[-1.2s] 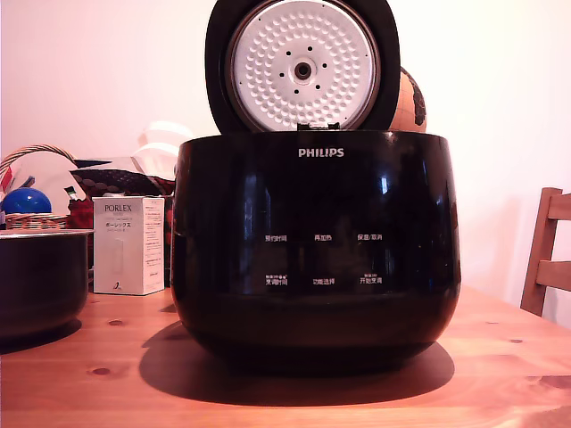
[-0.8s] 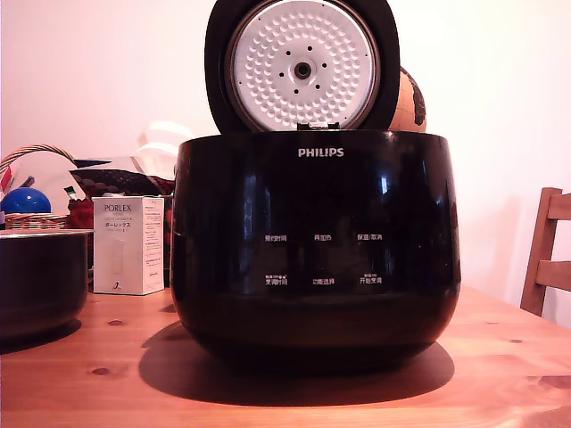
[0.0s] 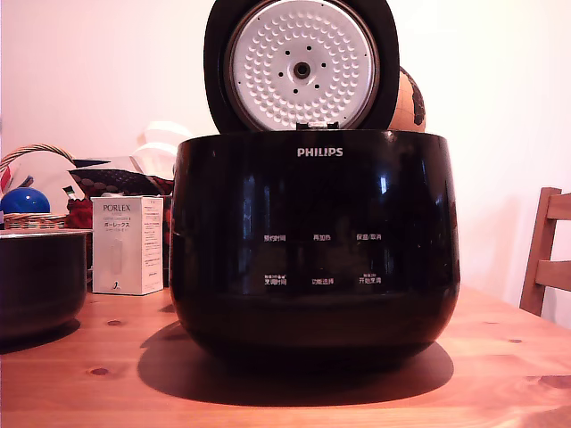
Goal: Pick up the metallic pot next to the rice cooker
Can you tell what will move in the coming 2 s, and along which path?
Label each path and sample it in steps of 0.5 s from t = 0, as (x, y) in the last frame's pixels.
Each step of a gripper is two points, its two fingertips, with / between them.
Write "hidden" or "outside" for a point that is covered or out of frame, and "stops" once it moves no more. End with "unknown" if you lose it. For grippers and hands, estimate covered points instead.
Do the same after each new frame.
dark metallic pot: (41, 284) (41, 284) (41, 284) (41, 284) (23, 239)
robot gripper: outside outside outside (3, 248)/(0, 250) (2, 212)/(0, 214)

